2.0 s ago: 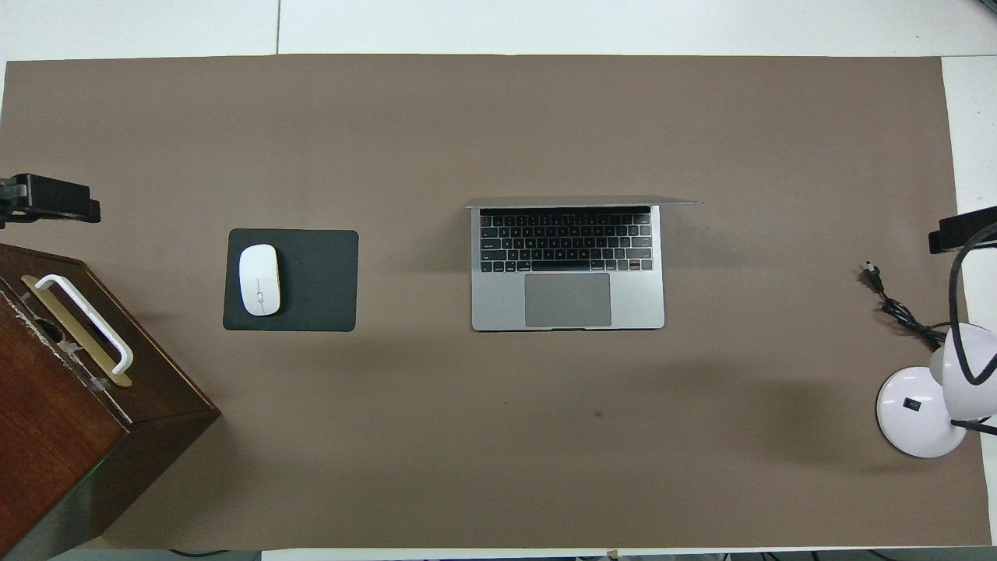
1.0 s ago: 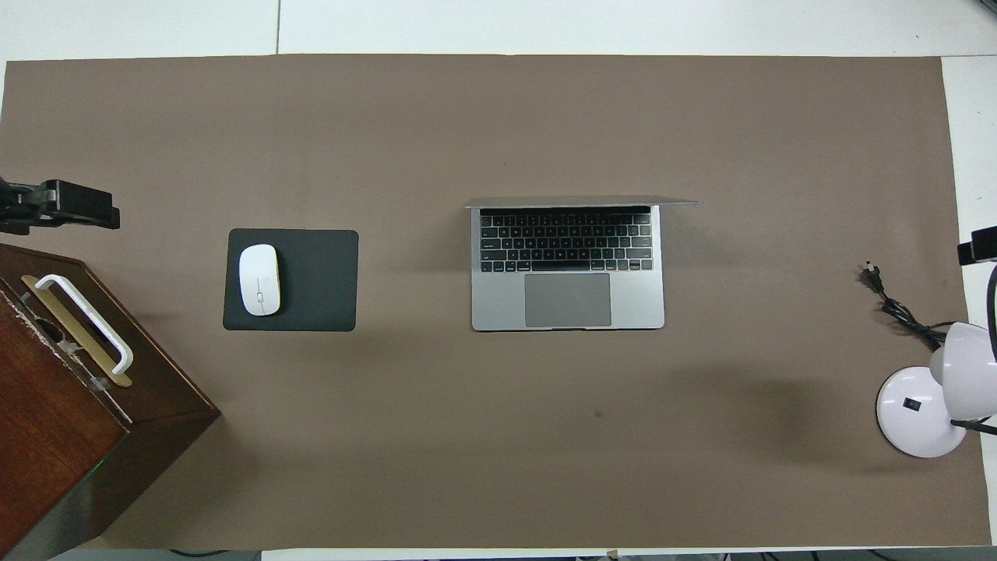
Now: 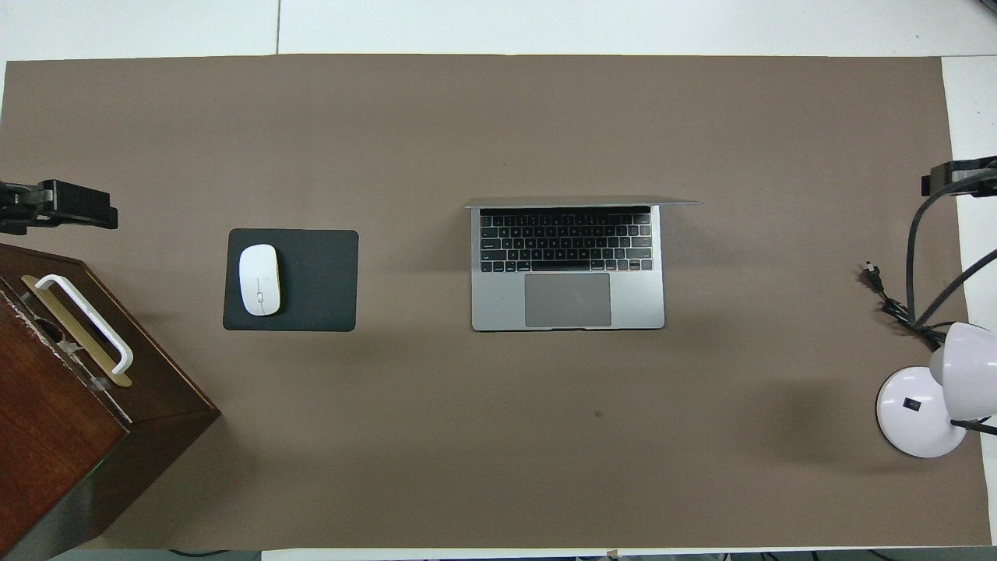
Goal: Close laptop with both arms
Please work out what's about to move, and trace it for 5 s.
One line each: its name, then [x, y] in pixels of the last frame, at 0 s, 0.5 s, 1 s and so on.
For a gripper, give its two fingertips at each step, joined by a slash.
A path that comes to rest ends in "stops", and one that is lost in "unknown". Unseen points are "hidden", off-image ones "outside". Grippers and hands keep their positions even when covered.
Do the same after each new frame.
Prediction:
robot's left gripper: [100, 217]/[12, 224] [97, 219]/[8, 226] [97, 219]/[8, 226] [97, 219]/[8, 226] [98, 219]/[9, 226] [95, 222]/[37, 226] [68, 213]/[67, 213] [112, 206]/[111, 206] [183, 237]/[182, 237] [232, 263]/[231, 263] [285, 266]/[284, 266]
robot's right gripper: [941, 172]/[931, 172] [886, 133]/[885, 133] [719, 121]/[718, 121] [673, 119]/[673, 119] [652, 130]/[651, 130] [640, 139]/[639, 139] [643, 141]/[643, 141] [645, 144]/[645, 144] [649, 148]/[648, 148] [651, 146]/[650, 145] [662, 145]/[661, 145]

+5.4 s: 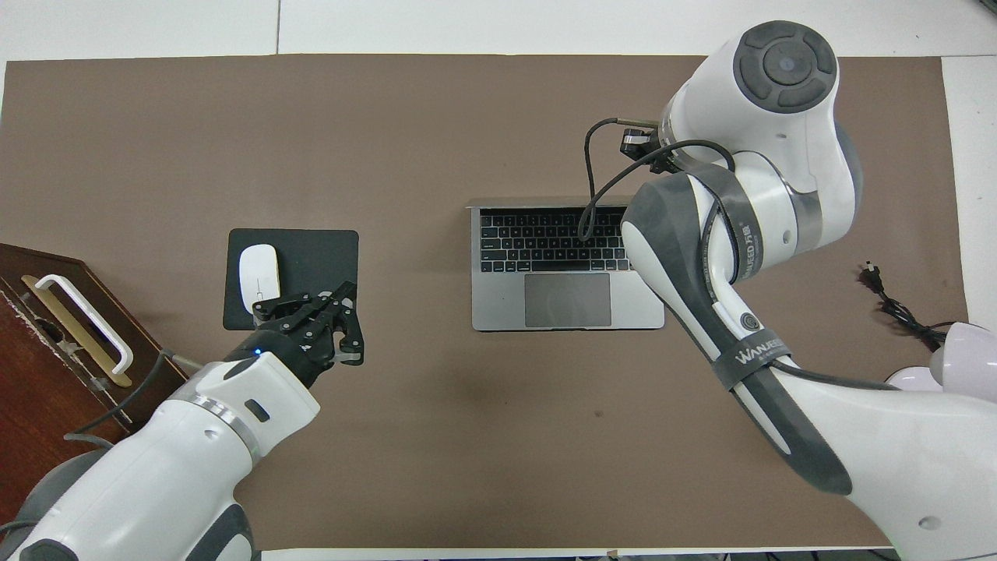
robot's left gripper: [346, 285]/[345, 284] [421, 309]/[421, 308] [456, 315]/[456, 315] [471, 321]/[470, 321] [482, 316]/[481, 316] stops
robot's right gripper: [659, 162]/[658, 162] [627, 210]/[627, 210] [635, 215]/[634, 215] [630, 223]/[629, 222] [636, 234]/[635, 234] [628, 238]/[628, 238] [623, 243]/[622, 243] [618, 250]/[617, 250] stops

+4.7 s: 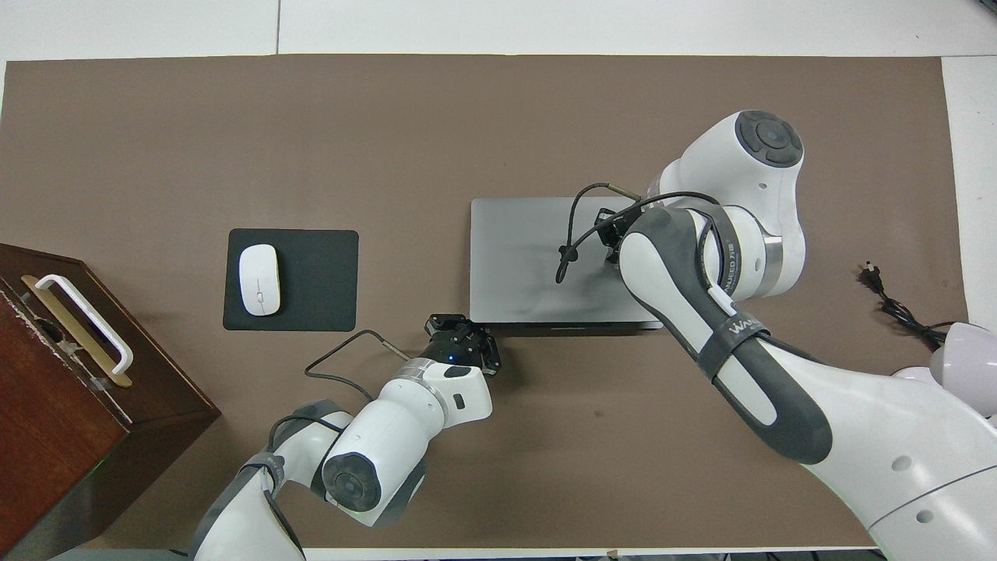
robot's left gripper: [484, 315]/[484, 315] [484, 315]/[484, 315] [484, 315]/[484, 315] [480, 310]/[479, 309] [458, 304]/[458, 304] [371, 326]/[371, 326] [254, 330]/[254, 330] [124, 323]/[119, 321] [100, 330]/[26, 311] [57, 317]/outside [58, 260]/outside
robot's right gripper: [612, 256]/[612, 255] [612, 249]/[612, 249] [646, 217]/[645, 217] [723, 192]/[723, 192] [769, 184]/[749, 181] [808, 182]/[746, 173] [810, 181]/[747, 173] [817, 180]/[755, 174] [815, 183]/[753, 178] [819, 185]/[758, 180] [819, 188]/[759, 185]

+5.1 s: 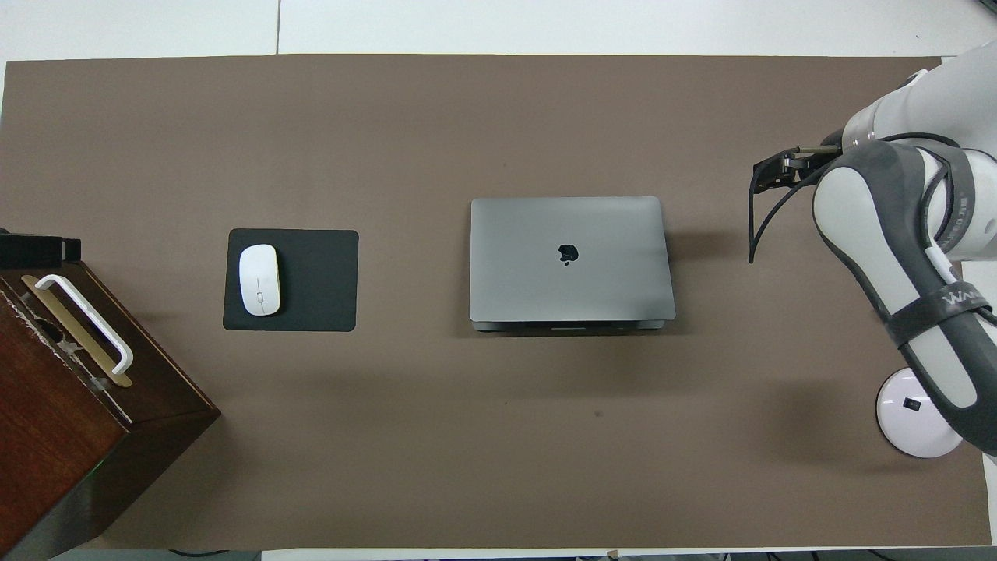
robot's left gripper: [66, 250]/outside [89, 234]/[9, 231] [64, 231]/outside [53, 221]/outside stops
robot's right gripper: [819, 189]/[758, 186] [818, 189]/[758, 187] [820, 189]/[759, 186] [822, 188]/[761, 185] [825, 188]/[765, 185] [827, 189]/[767, 185] [827, 190]/[766, 186] [837, 189]/[774, 187] [839, 185]/[776, 184] [845, 182]/[782, 180] [848, 182]/[784, 180]

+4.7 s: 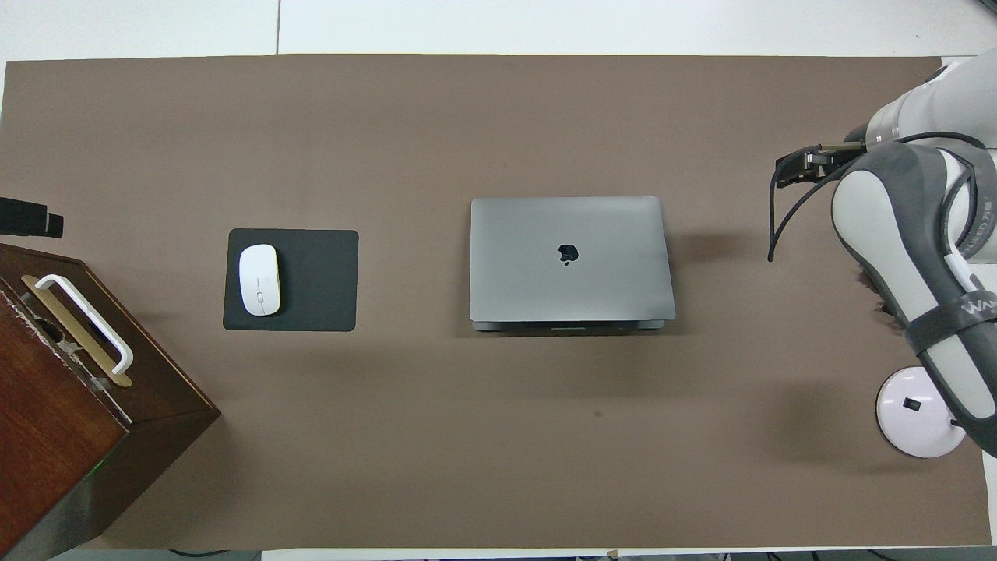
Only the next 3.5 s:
robot's right gripper: [845, 182]/[782, 180] [851, 182]/[787, 180] [861, 179]/[795, 178] [893, 173]/[822, 172] [966, 169]/[884, 165] outside/[939, 172] outside/[947, 200] outside/[945, 215]

